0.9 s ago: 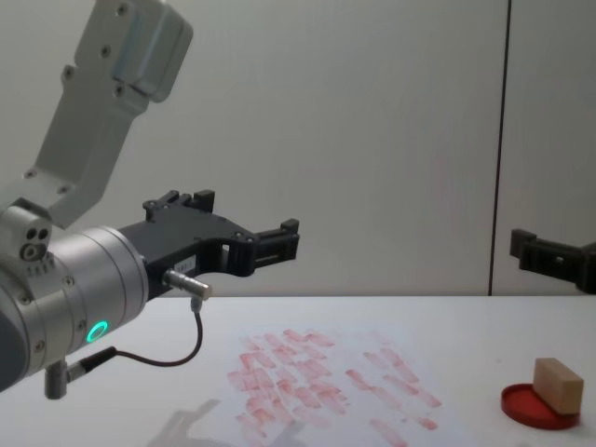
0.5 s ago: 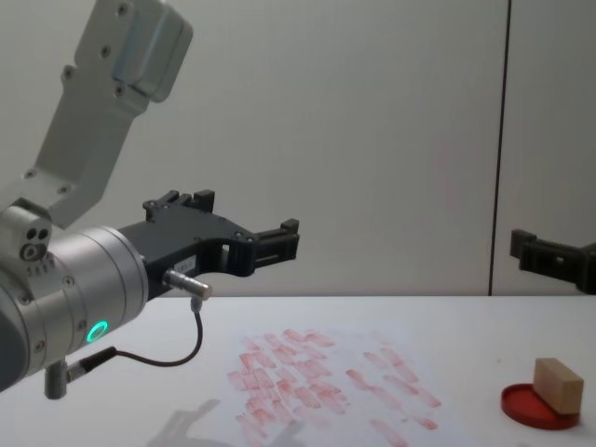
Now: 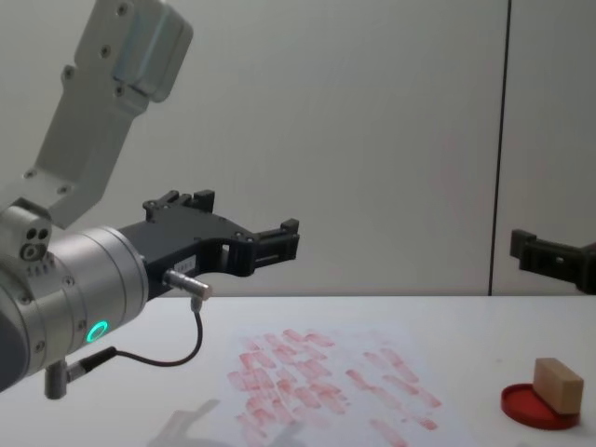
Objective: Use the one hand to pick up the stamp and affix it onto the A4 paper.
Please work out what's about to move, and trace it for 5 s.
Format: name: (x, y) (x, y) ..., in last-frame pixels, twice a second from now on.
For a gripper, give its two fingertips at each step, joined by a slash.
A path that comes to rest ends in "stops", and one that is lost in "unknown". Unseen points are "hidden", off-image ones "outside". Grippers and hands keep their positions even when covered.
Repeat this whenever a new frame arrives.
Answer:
wooden stamp: (558, 386) (558, 386) (558, 386) (558, 386) (558, 386) (558, 386) (559, 385) (563, 381) (567, 377) (563, 336) (520, 245)
round red ink pad: (540, 406) (540, 406) (540, 406) (540, 406) (540, 406) (540, 406) (541, 406) (546, 404) (550, 402) stops
robot's right gripper: (519, 233)/outside (519, 232)/outside (539, 238)/outside (545, 286)/outside (529, 332)/outside (531, 348)/(593, 340) (552, 358)/(573, 355) (558, 365)/(578, 363) (563, 368)/(582, 366) (558, 312)/(578, 309) (519, 216)/(539, 213)

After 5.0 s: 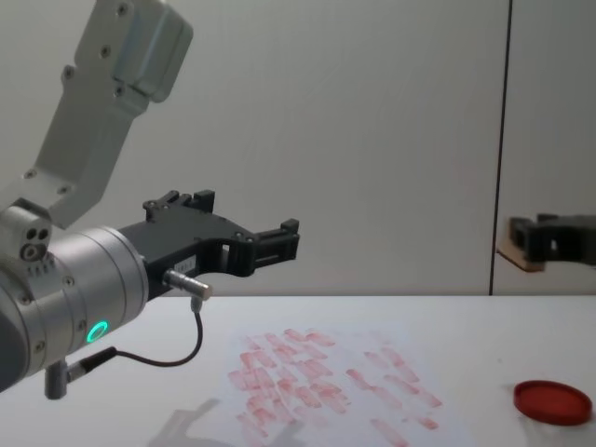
wooden stamp: (520, 245) (462, 276) (439, 331) (415, 386) (419, 381) (422, 376) (427, 348) (449, 242) (511, 220) (550, 289) (550, 344)
A4 paper with red marks: (339, 390) (339, 390) (338, 390) (338, 390) (342, 386) (345, 382) (348, 379) (348, 385) stops
robot's right gripper: (519, 216)/(539, 213) (458, 249)/(476, 246) (420, 320)/(438, 316) (408, 358)/(425, 354) (409, 376)/(426, 372) (410, 388)/(427, 384) (416, 339)/(433, 335) (442, 213)/(460, 211) (507, 199)/(526, 197) (545, 278)/(564, 276) (543, 332)/(562, 330)

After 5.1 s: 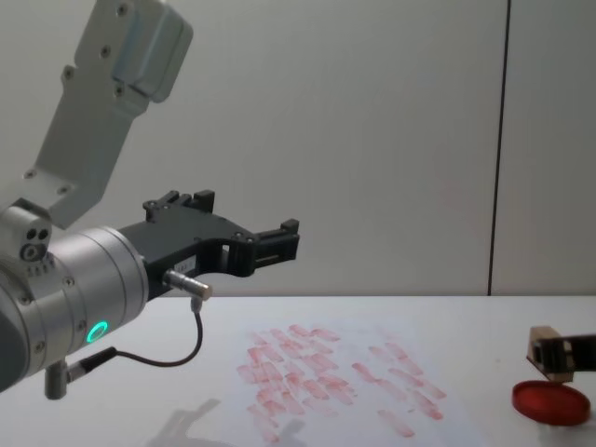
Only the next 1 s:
wooden stamp: (550, 355) (555, 377) (555, 377)
robot's right gripper: (540, 339)/(560, 337) (517, 337)/(570, 332) (516, 280)/outside

